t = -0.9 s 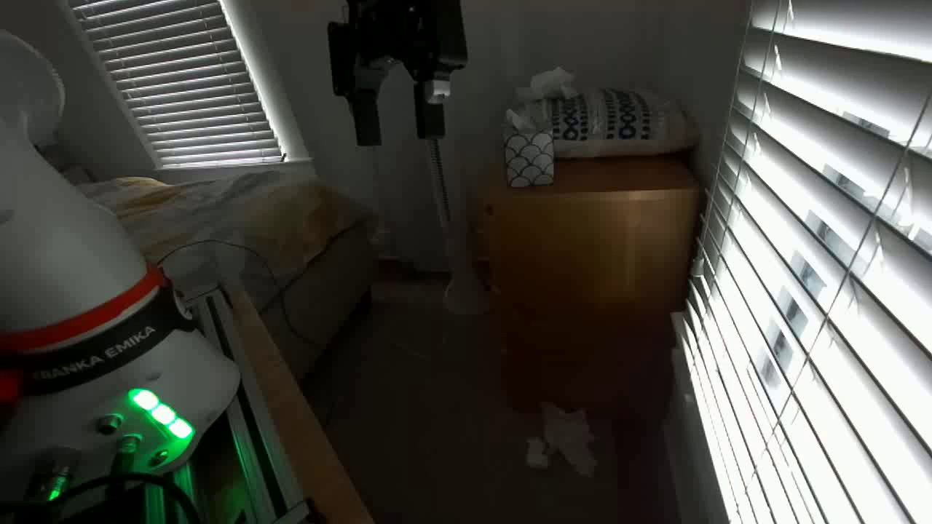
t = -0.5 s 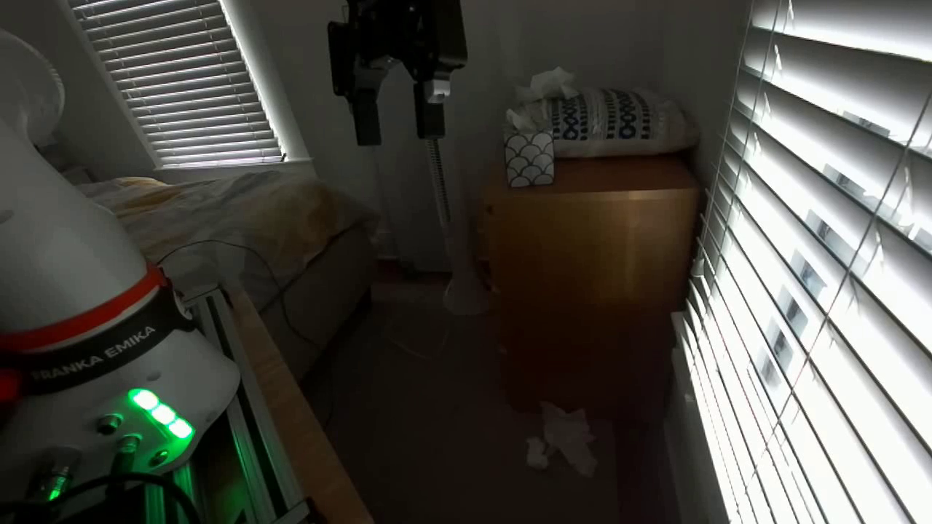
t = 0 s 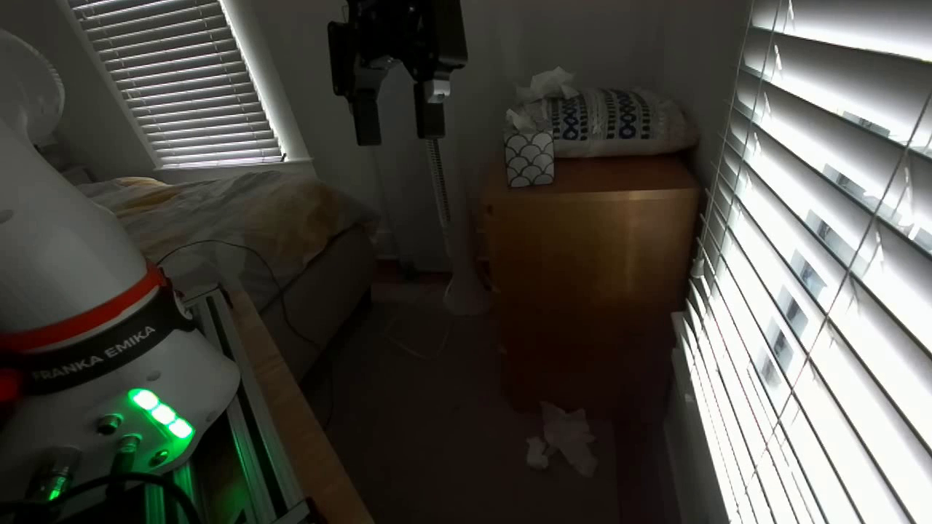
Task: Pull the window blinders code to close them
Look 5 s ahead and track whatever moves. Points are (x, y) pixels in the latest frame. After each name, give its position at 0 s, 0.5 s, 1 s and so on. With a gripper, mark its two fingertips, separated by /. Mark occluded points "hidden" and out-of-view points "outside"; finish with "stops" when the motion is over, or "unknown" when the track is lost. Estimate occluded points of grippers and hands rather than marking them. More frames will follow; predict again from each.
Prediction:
gripper: (431, 138)/(372, 146) (460, 124)/(402, 134) (527, 75)/(485, 82) (575, 19)/(547, 19) outside outside outside outside outside outside outside

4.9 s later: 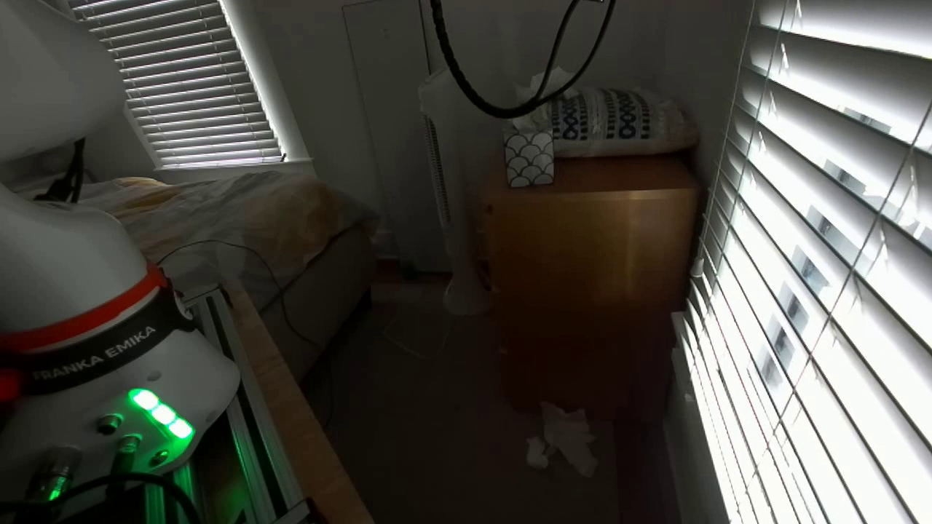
white blind cord tassel: hidden hidden hidden (724, 54) (701, 89) (682, 130) (671, 164) (664, 193) (657, 222) (669, 226) (686, 221)
white blind cord tassel: (698, 266) (698, 262) (699, 253) (702, 234) (705, 214) (707, 175) (713, 137) (721, 102) (729, 67) (733, 54) (735, 48)
gripper: outside outside (753, 35)/(747, 32) (731, 81)/(727, 78) (708, 108)/(705, 105) (687, 152)/(685, 147) (678, 181)/(675, 176) (678, 205)/(676, 200) (663, 238)/(662, 232) (656, 250)/(654, 243) (615, 227)/(613, 208)

